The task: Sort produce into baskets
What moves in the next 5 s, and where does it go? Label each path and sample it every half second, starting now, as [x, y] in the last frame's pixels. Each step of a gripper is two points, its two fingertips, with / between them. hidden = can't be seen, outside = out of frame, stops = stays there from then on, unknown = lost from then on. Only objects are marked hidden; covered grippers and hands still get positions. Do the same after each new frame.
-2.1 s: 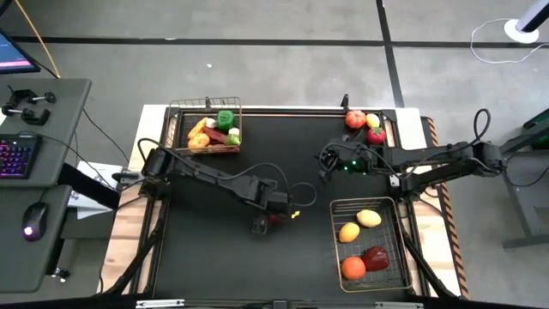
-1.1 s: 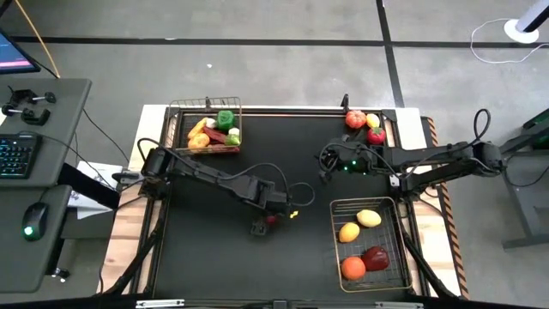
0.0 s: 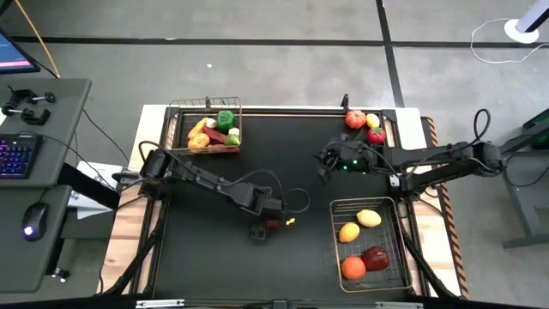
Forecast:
round dark red fruit: [274, 221] [302, 232] [328, 219] [343, 226] [335, 224] [326, 223] [317, 219] [325, 213] [344, 210] stops
wire fruit basket: [370, 244] [370, 244] [370, 244] [368, 243] [358, 242] [347, 240] [337, 239] [343, 235] [360, 232] stops
pale yellow oval fruit: [369, 218] [369, 218] [369, 218] [367, 218] [357, 216] [347, 214] [336, 216] [343, 217] [361, 212] stops
yellow-orange mango: [349, 233] [349, 233] [349, 233] [348, 233] [344, 233] [340, 234] [329, 234] [325, 233] [340, 232] stops
orange: [353, 268] [353, 268] [353, 268] [352, 268] [347, 267] [342, 266] [335, 266] [340, 262] [355, 255] stops
large dark red apple: [375, 258] [375, 258] [375, 258] [374, 258] [367, 254] [361, 250] [348, 247] [347, 242] [366, 236] stops
left gripper: [274, 229]/[278, 213] [303, 241]/[309, 223] [330, 230]/[335, 209] [344, 237]/[350, 215] [335, 235]/[342, 214] [326, 234]/[333, 213] [317, 231]/[326, 206] [301, 220]/[309, 187] [273, 209]/[276, 178] [258, 201]/[258, 172] [255, 200]/[255, 173]
right gripper: [314, 158]/[315, 154] [313, 159]/[314, 156] [321, 166]/[322, 164] [324, 164]/[324, 161] [330, 161]/[331, 157] [336, 157]/[337, 152] [338, 147]/[340, 141] [338, 131]/[342, 127] [339, 129]/[347, 114] [347, 127]/[355, 111] [351, 130]/[355, 111]

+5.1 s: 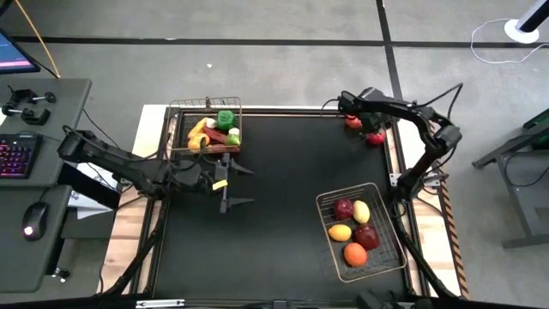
red tomato: [376, 136] [376, 136] [374, 136] [370, 140] [370, 147] [371, 157] [371, 167] [369, 173] [366, 164] [379, 167] [373, 167]
right gripper: [351, 131]/[355, 112] [351, 132]/[355, 112] [350, 133]/[355, 112] [351, 137]/[357, 118] [354, 143]/[360, 125] [356, 153]/[364, 133] [356, 164]/[366, 143] [355, 173]/[367, 152] [347, 174]/[360, 153] stops

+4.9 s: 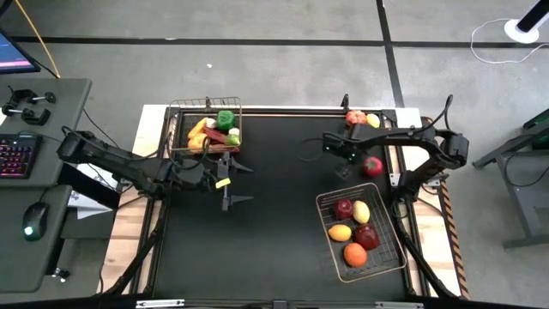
red tomato: [371, 167] [377, 166] [377, 164] [377, 168] [375, 167] [373, 167] [372, 167] [371, 168] [372, 168] [339, 173] [336, 192]
right gripper: [345, 177]/[359, 155] [347, 175]/[362, 154] [355, 171]/[371, 152] [362, 174]/[376, 155] [362, 174]/[378, 157] [362, 174]/[379, 158] [361, 175]/[380, 160] [361, 175]/[379, 162] [358, 173]/[370, 159] [341, 176]/[348, 160] [332, 203]/[333, 183]

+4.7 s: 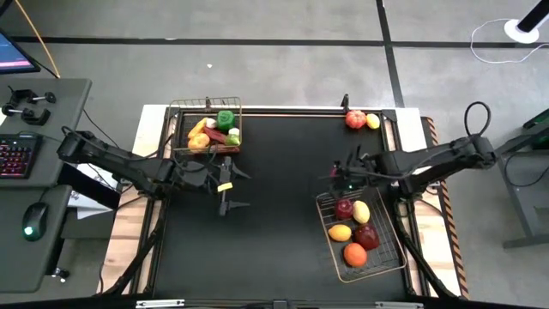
red tomato: [339, 173] [335, 205] [333, 206] [335, 210] [334, 216] stops
left gripper: [250, 204]/[251, 178] [250, 204]/[252, 178] [251, 203]/[253, 177] [251, 204]/[253, 178] [251, 204]/[253, 178] [252, 202]/[253, 176] [253, 198]/[253, 172] [255, 193]/[252, 168] [257, 189]/[253, 165] stops
right gripper: [332, 184]/[336, 165] [332, 216]/[330, 195] [329, 218]/[330, 195] [329, 223]/[331, 197] [327, 217]/[331, 191] [332, 203]/[336, 177] [346, 176]/[351, 153] [360, 148]/[365, 129] [368, 131]/[375, 114] [365, 133]/[377, 117] [362, 135]/[376, 118]

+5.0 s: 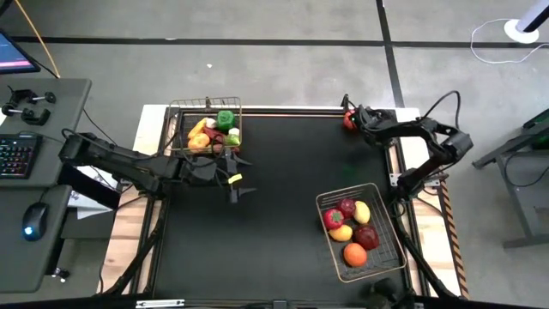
yellow lemon: hidden hidden [361, 138] [362, 138] [361, 138] [360, 140] [357, 154] [349, 177] [346, 210] [341, 216] [339, 214]
small red-orange pumpkin: [353, 120] [343, 120] [335, 121] stops
right gripper: [362, 135]/[376, 118] [359, 137]/[374, 123] [355, 138]/[371, 135] [355, 139]/[370, 136] [354, 139]/[369, 136] [353, 142]/[367, 138] [351, 157]/[363, 149] [344, 184]/[350, 170] [338, 218]/[341, 204] [330, 224]/[336, 209] [328, 221]/[337, 206]

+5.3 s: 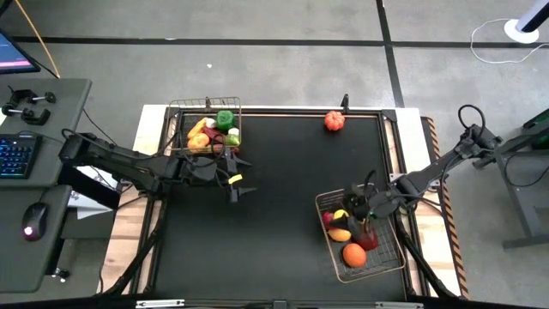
yellow lemon: [341, 216] [339, 217] [339, 218] [340, 225] [339, 237] [339, 250] stops
right gripper: [329, 223]/[338, 209] [328, 225]/[336, 209] [326, 225]/[333, 208] [329, 222]/[333, 204] [333, 217]/[335, 198] [337, 212]/[336, 193] [320, 144]/[332, 129] [327, 132]/[334, 112] [327, 131]/[334, 112] [315, 126]/[332, 112] [307, 126]/[326, 112]

